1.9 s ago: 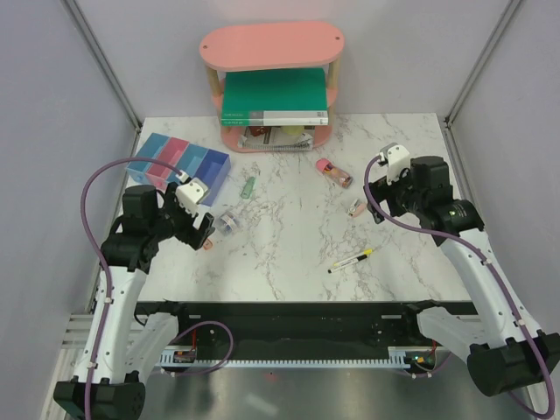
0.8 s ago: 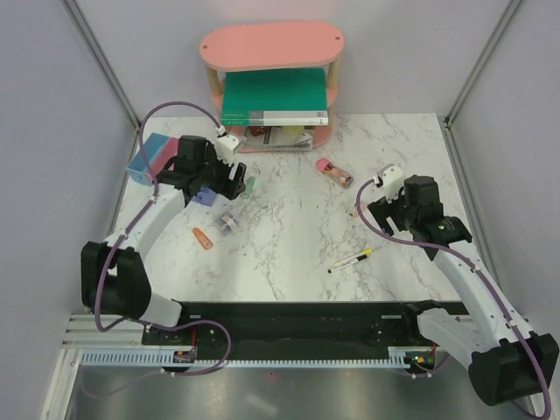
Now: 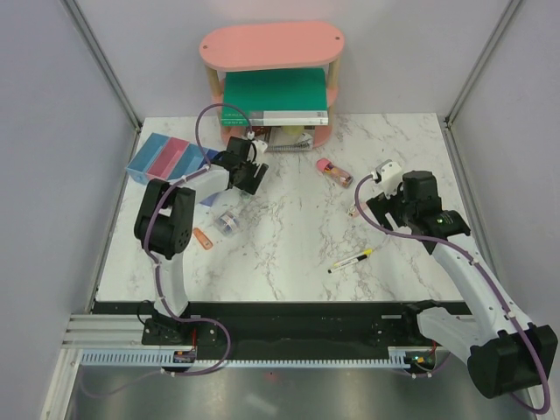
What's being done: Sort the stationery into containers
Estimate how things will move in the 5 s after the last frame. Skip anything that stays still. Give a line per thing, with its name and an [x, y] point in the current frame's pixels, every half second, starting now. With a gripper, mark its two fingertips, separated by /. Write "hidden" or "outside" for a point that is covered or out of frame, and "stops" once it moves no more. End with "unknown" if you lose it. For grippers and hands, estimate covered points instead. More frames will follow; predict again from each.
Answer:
small green highlighter: [248, 186] hidden [248, 186] hidden hidden [208, 169] [208, 170] [207, 171] hidden hidden hidden
robot's left gripper: [237, 178]/[255, 187] [244, 186]/[256, 193] [248, 187]/[252, 190] [247, 190]/[252, 193] [241, 181]/[246, 184] [214, 163]/[220, 165] [210, 166]/[216, 168] [201, 163]/[220, 172] [198, 164]/[215, 174] [198, 169]/[213, 181] [202, 172]/[218, 183]
robot's right gripper: [383, 216]/[410, 198] [384, 210]/[411, 193] [384, 209]/[411, 191] [386, 204]/[414, 186] [386, 203]/[415, 184] [387, 200]/[416, 182] [387, 200]/[417, 181] [386, 199]/[415, 180] [382, 193]/[412, 174] stops

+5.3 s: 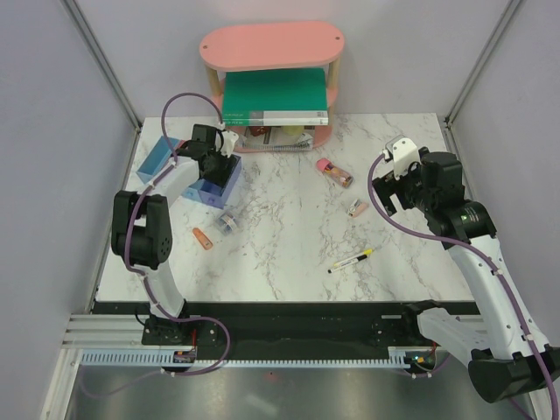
blue and pink four-compartment organizer: [189, 171] [195, 171] [216, 171] [238, 173] [251, 180] [253, 180] [253, 180] [253, 180] [255, 180] [259, 179] [263, 178]
small green highlighter: hidden hidden hidden [271, 191] [279, 202] [279, 204] [279, 204] [279, 204] [284, 202] [293, 197] [301, 192]
robot's left gripper: [210, 174]/[226, 182] [217, 174]/[233, 181] [236, 172]/[252, 179] [260, 178]/[274, 186] [262, 190]/[276, 198] [244, 171]/[260, 183] [209, 174]/[226, 191] [198, 178]/[215, 196] [198, 180]/[215, 199] [200, 184]/[216, 202] [203, 190]/[219, 208]
robot's right gripper: [383, 194]/[412, 174] [383, 194]/[413, 174] [383, 195]/[413, 175] [384, 197]/[414, 177] [377, 199]/[405, 179] [337, 204]/[359, 186] [300, 189]/[321, 179] [285, 186]/[308, 178] [300, 177]/[324, 165] [309, 169]/[331, 154] [315, 164]/[336, 147]

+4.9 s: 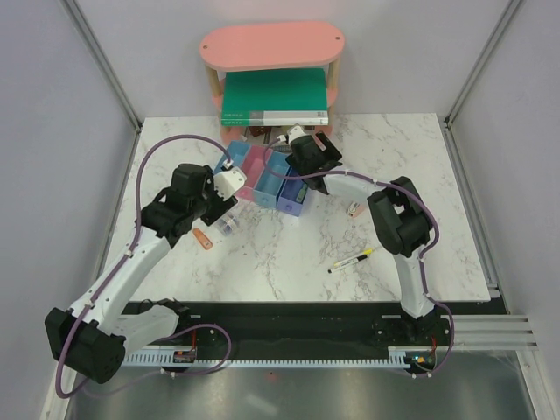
blue and pink four-compartment organizer: [263, 178] [263, 178] [263, 178] [263, 178] [262, 180] [267, 186] [274, 186] stops
small green highlighter: [301, 192] [301, 192] [301, 192] [301, 192] [302, 192] hidden [315, 189] [315, 189] hidden hidden hidden
robot's left gripper: [202, 188]/[218, 206] [206, 184]/[222, 201] [188, 153]/[205, 166] [193, 146]/[208, 159] [195, 155]/[209, 167] [203, 173]/[216, 186] [206, 178]/[220, 191] [203, 172]/[218, 185] [203, 178]/[218, 192] stops
robot's right gripper: [315, 166]/[335, 150] [316, 150]/[341, 132] [317, 197]/[337, 176] [321, 209]/[339, 187] [322, 210]/[340, 189] [325, 211]/[343, 190] [324, 181]/[346, 164] [311, 183]/[331, 165] [309, 184]/[328, 165] [313, 184]/[332, 165] [314, 184]/[332, 165]

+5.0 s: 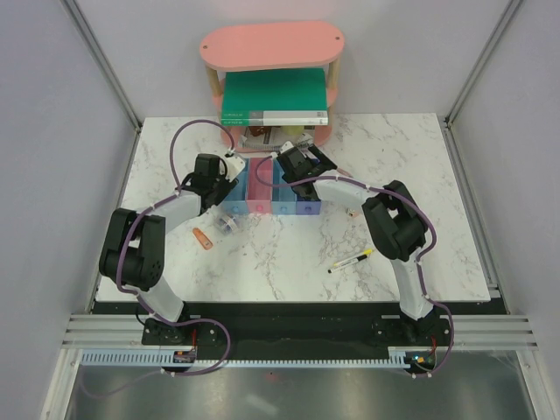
blue and pink four-compartment organizer: [271, 186] [282, 186] stops
clear pencil tube with pink cap: [337, 172] [340, 171] [342, 170] [342, 170] [342, 170] [348, 167] [364, 160] hidden [359, 173] [340, 179] [321, 187]
robot's left gripper: [206, 180]/[220, 192] [215, 181]/[229, 194] [211, 181]/[225, 194] [193, 165]/[211, 179] [182, 173]/[201, 188] [179, 178]/[197, 194] [179, 172]/[198, 188] [216, 174]/[230, 195] [263, 181]/[269, 207] [291, 179]/[288, 207] [297, 177]/[291, 206]
robot's right gripper: [314, 184]/[332, 165] [309, 185]/[327, 164] [341, 170]/[365, 152] [355, 182]/[371, 162] [343, 183]/[355, 163] [345, 180]/[351, 169] [366, 184]/[374, 174] [383, 175]/[394, 158] [379, 190]/[388, 172] [353, 195]/[359, 176] [335, 201]/[339, 182]

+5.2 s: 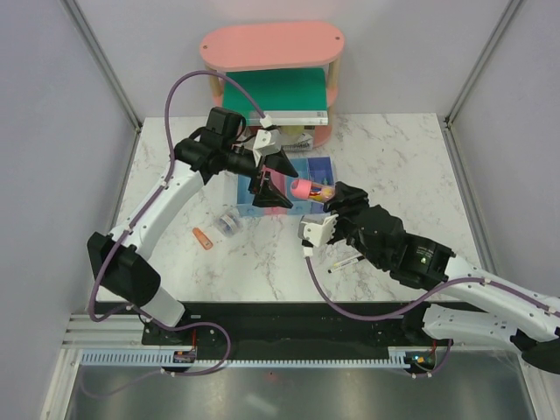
clear pencil tube with pink cap: [313, 191] [309, 188] [304, 186] [303, 186] [306, 186] [304, 185] [295, 182] [283, 180] [260, 179] [243, 175] [247, 176]
robot's left gripper: [298, 177]/[293, 205] [304, 178]/[296, 206] [307, 181]/[299, 208] [306, 186]/[302, 200] [308, 187]/[304, 201] [301, 185]/[299, 200] [284, 178]/[285, 193] [269, 177]/[272, 190] [242, 172]/[248, 182] [229, 173]/[237, 181] [236, 174]/[243, 183]
robot's right gripper: [332, 201]/[335, 183] [324, 203]/[326, 186] [324, 196]/[328, 178] [324, 195]/[328, 179] [324, 200]/[331, 176] [326, 201]/[336, 172] [329, 198]/[339, 168] [333, 195]/[344, 166] [337, 192]/[349, 162] stops

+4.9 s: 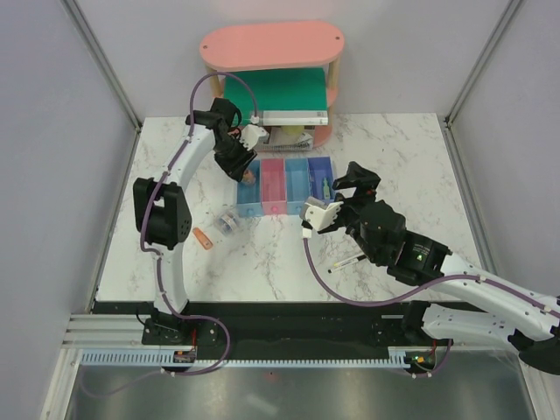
robot's left gripper: [234, 172]/[241, 181] [241, 174]/[248, 183] [240, 171]/[250, 184] [235, 163]/[247, 179] [217, 228]/[227, 245] [214, 218]/[226, 235] [211, 219]/[224, 235] [218, 218]/[230, 235] [218, 223]/[229, 238] [216, 215]/[231, 231] [222, 212]/[239, 229]

